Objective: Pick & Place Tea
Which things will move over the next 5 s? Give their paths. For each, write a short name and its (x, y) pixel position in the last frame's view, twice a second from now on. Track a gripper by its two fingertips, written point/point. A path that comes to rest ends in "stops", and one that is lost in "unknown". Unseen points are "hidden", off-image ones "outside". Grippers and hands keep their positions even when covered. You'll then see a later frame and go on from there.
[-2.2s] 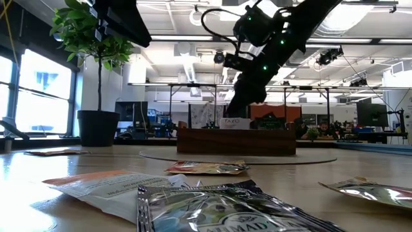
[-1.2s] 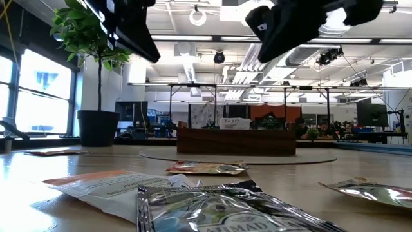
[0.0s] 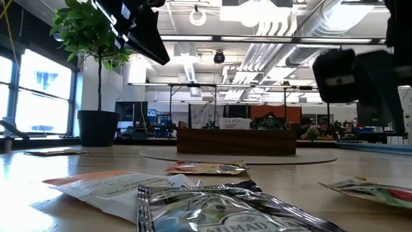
orange peach tea packet: hidden hidden (404, 183) (377, 162) (346, 146) (297, 150) (247, 153) (238, 154) (239, 153) (242, 153) (246, 152)
green and red foil tea packet: (377, 193) (377, 193) (372, 194) (366, 195) (360, 197) stops
robot's right gripper: outside/(406, 126) outside/(393, 195) outside (368, 151)/(367, 151) (316, 117)/(316, 117) (258, 103)/(258, 103) (236, 95)/(236, 95) (229, 130)/(220, 126) (228, 155)/(217, 149) (236, 166)/(229, 164) (231, 150)/(231, 150)

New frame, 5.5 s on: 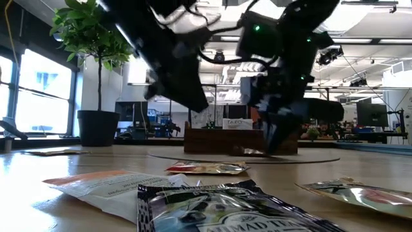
orange peach tea packet: (250, 152) (246, 151) (242, 149) (239, 148) (237, 148) (236, 148) (236, 148) (236, 148) (259, 119) (214, 111) (190, 107)
wooden tea box on round base: (241, 142) (239, 142) (237, 142) (235, 142) stops
robot's left gripper: (201, 109)/(206, 106) (222, 141)/(228, 137) (221, 142)/(227, 138) (222, 139)/(229, 135) (219, 141)/(225, 137) (217, 149)/(224, 144) (221, 146)/(226, 143) (225, 144)/(225, 144) (246, 109)/(246, 109) (198, 84)/(198, 84) (187, 97)/(187, 97)
robot's right gripper: (269, 153)/(269, 153) (265, 161)/(265, 161) (267, 162)/(267, 162) (264, 161)/(264, 161) (259, 159)/(259, 159) (257, 159)/(257, 158) (254, 157)/(254, 157) (254, 156)/(251, 154) (277, 120)/(273, 116) (297, 112)/(294, 111) (297, 112)/(294, 111)

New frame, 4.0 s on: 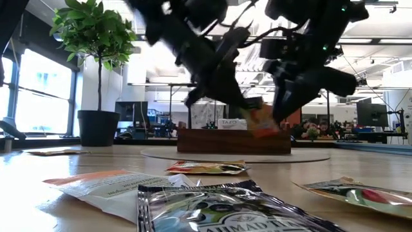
orange peach tea packet: (259, 119) (214, 111) (190, 107) (197, 112) (200, 118) (200, 123) (200, 128) stops
robot's left gripper: (246, 109)/(246, 109) (198, 84)/(198, 84) (187, 97)/(187, 97) (192, 106)/(192, 106) (196, 105)/(196, 105) (191, 106)/(194, 107) (156, 62)/(159, 62) (92, 91)/(98, 90) (67, 127)/(75, 129) (48, 143)/(55, 146) (45, 158)/(51, 161)
robot's right gripper: (277, 120)/(273, 116) (297, 112)/(294, 111) (297, 112)/(294, 111) (296, 112)/(292, 111) (291, 110)/(287, 109) (290, 109)/(286, 108) (272, 96)/(268, 96) (220, 95)/(217, 94) (205, 136)/(202, 132) (208, 139)/(205, 135) (210, 141)/(207, 137)

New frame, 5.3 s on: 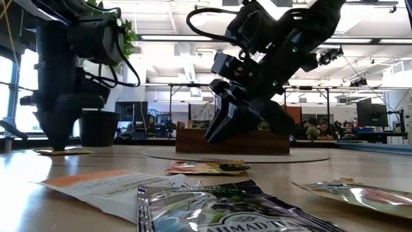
yellow tea packet: (63, 152) (89, 154) (109, 155) (113, 155) (114, 156) (115, 155) (118, 153) (123, 148) (138, 134) (154, 115) (173, 95)
robot's left gripper: (53, 160)/(53, 160) (124, 143)/(125, 143) (122, 142)/(123, 141) (121, 157)/(117, 158) (130, 149)/(123, 151) (131, 138)/(123, 141) (127, 158)/(116, 166) (126, 159)/(124, 163) (141, 146)/(141, 147) (162, 121)/(162, 121) (185, 89)/(185, 89)
robot's right gripper: (211, 141)/(207, 138) (211, 142)/(207, 138) (208, 138)/(204, 135) (208, 138)/(204, 135) (208, 139)/(204, 135) (210, 141)/(206, 138) (211, 142)/(207, 138) (211, 142)/(207, 138) (211, 142)/(207, 139) (218, 142)/(215, 138) (258, 122)/(255, 119)

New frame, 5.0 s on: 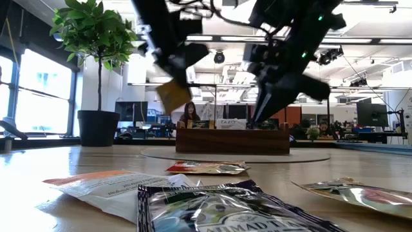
yellow tea packet: (173, 95) (197, 110) (192, 120) (191, 121) (192, 122) (195, 124) stops
robot's left gripper: (185, 89)/(185, 89) (205, 98)/(205, 98) (199, 108)/(199, 108) (196, 110)/(197, 110) (200, 111)/(207, 111) (210, 97)/(217, 97) (151, 81)/(156, 84) (138, 65)/(143, 67) (120, 86)/(125, 89) stops
robot's right gripper: (258, 122)/(255, 119) (304, 122)/(300, 121) (318, 133)/(312, 131) (313, 131)/(307, 130) (310, 131)/(305, 130) (310, 131)/(305, 130) (245, 103)/(243, 101) (220, 89)/(219, 86) (199, 119)/(198, 115) (196, 118)/(194, 114) (195, 117)/(193, 113)

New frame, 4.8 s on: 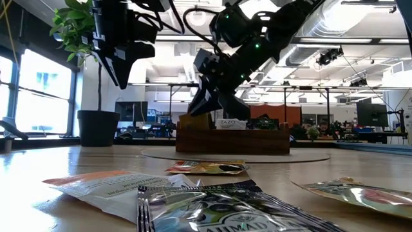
yellow tea packet: (195, 125) (195, 125) (196, 124) (198, 122) (200, 121) (202, 120) (204, 120) (207, 127) (206, 126) stops
wooden tea box on round base: (232, 141) (232, 141) (232, 141) (232, 141) (232, 141) (237, 141) (242, 142) stops
robot's right gripper: (192, 113)/(190, 109) (196, 119)/(195, 117) (198, 118)/(198, 118) (202, 116)/(202, 116) (206, 120)/(205, 119) (213, 120)/(206, 114) (215, 104)/(208, 95) (221, 88)/(220, 88) (220, 111)/(222, 112) (218, 124)/(219, 124) (217, 121)/(217, 121)

